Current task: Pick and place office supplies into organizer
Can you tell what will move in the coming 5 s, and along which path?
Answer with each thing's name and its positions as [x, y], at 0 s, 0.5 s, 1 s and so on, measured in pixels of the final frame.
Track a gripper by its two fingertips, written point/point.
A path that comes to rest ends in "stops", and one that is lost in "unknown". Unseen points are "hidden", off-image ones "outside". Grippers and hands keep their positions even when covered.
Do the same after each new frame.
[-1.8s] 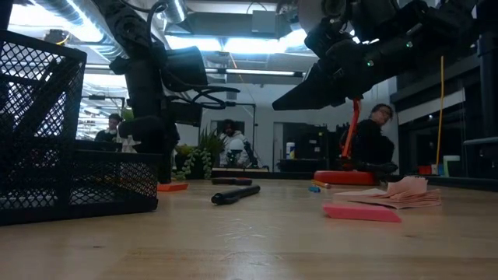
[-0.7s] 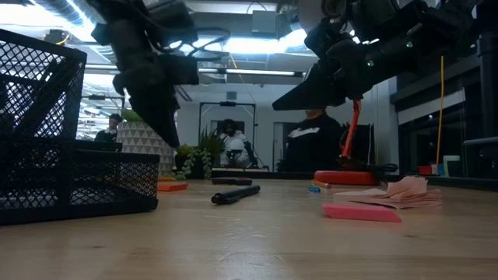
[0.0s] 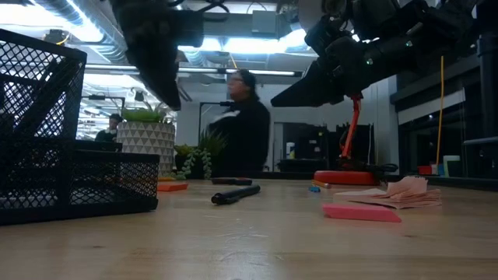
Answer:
small pink eraser: [176, 110] [163, 109] [151, 109] [141, 111] [140, 120] [126, 149] [120, 178] [123, 195] stops
robot's left gripper: [177, 108]/[176, 106] [173, 111]/[173, 108] [167, 87]/[168, 82] [137, 114]/[137, 109] [141, 120]/[142, 116] [117, 157]/[116, 154] [119, 157]/[117, 154] [119, 154]/[116, 149] [153, 89]/[149, 85] [173, 80]/[172, 79] [178, 96]/[178, 96]
robot's right gripper: [272, 102]/[272, 102] [272, 102]/[272, 102] [272, 103]/[272, 103] [272, 103]/[272, 103] [272, 103]/[272, 103] [272, 103]/[272, 103] [272, 103]/[272, 103] [272, 103]/[272, 103] [273, 105]/[273, 105] [274, 107]/[274, 107] [279, 120]/[279, 120]

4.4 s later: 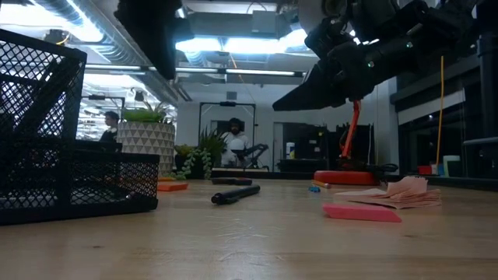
robot's left gripper: [170, 79]/[168, 78] [177, 91]/[177, 90] [190, 104]/[189, 104] [205, 89]/[205, 89] [211, 83]/[211, 83] stops
robot's right gripper: [274, 107]/[274, 107] [277, 116]/[277, 116] [282, 125]/[282, 125] [324, 146]/[320, 146] [322, 143]/[319, 146] [315, 158]/[315, 156] [313, 186]/[314, 181] [312, 186]/[313, 182] [313, 190]/[314, 186] stops

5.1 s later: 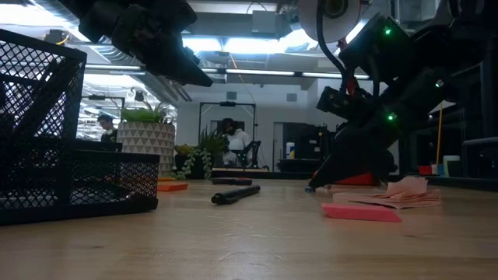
small blue clip: [310, 189] [283, 152] [256, 115] [219, 80] [161, 81] [118, 117] [118, 128] hidden hidden hidden hidden
robot's left gripper: [211, 83]/[210, 83] [214, 78]/[214, 78] [214, 77]/[214, 77] [206, 73]/[206, 73] [170, 67]/[170, 67] [164, 77]/[164, 77] [164, 77]/[164, 77] [164, 77]/[164, 77] [166, 77]/[166, 76] [175, 83]/[175, 83] [168, 109]/[168, 109]
robot's right gripper: [312, 188]/[312, 188] [295, 170]/[295, 170] [262, 109]/[262, 109] [227, 83]/[227, 83] [168, 80]/[168, 81] [115, 109]/[115, 109] [122, 125]/[122, 125] [124, 125]/[123, 128] [164, 72]/[163, 74] [228, 68]/[227, 68] [262, 104]/[262, 104]

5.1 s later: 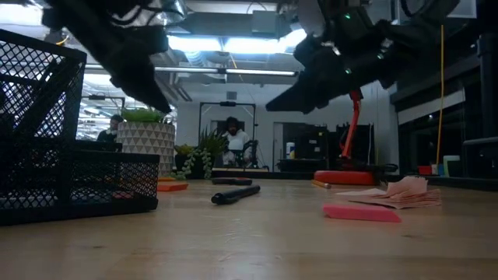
robot's left gripper: [170, 113]/[170, 113] [164, 128]/[164, 128] [153, 133]/[156, 133] [158, 137]/[164, 136] [142, 155]/[149, 157] [146, 172]/[152, 174] [145, 176]/[151, 178] [141, 187]/[145, 190] [144, 187]/[146, 188] [145, 187]/[145, 188] [150, 181]/[150, 181]
robot's right gripper: [267, 107]/[267, 107] [296, 109]/[296, 109] [304, 110]/[304, 110] [303, 113]/[303, 113] [302, 114]/[302, 114] [304, 118]/[303, 118] [305, 123]/[305, 123] stops

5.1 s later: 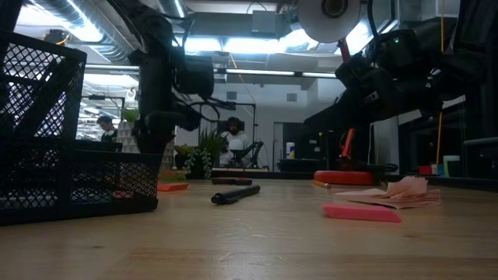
orange pencil: [148, 174] [161, 145] [169, 99] [156, 47] [114, 9] [88, 6] [63, 3] [47, 8] [51, 26] [45, 39] [34, 45]
robot's left gripper: [153, 175]/[154, 175] [167, 145]/[168, 145] [187, 88]/[187, 87] [172, 32]/[171, 30] outside outside outside outside outside outside outside

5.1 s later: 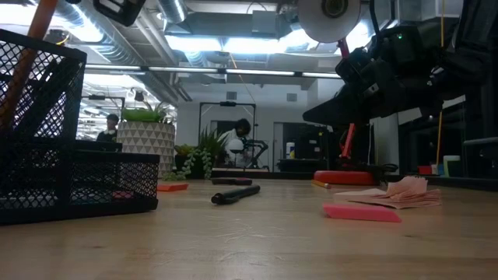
orange pencil: [32, 47] [36, 57] [40, 64] [43, 68] stops
robot's left gripper: outside [68, 8]/[60, 4] [78, 22]/[54, 8] outside [182, 29]/[177, 23] [208, 62]/[206, 60] [214, 75]/[214, 75] [214, 77]/[214, 77] [209, 82]/[209, 82] [203, 87]/[203, 87] [203, 87]/[203, 87]
robot's right gripper: [304, 116]/[303, 116] [304, 116]/[303, 116] [304, 115]/[304, 116] [304, 115]/[304, 116] [303, 103]/[302, 103] [305, 97]/[305, 98] [307, 97]/[307, 98] [300, 122]/[300, 122] [344, 92]/[344, 92] [404, 91]/[403, 91] [426, 130]/[400, 133]

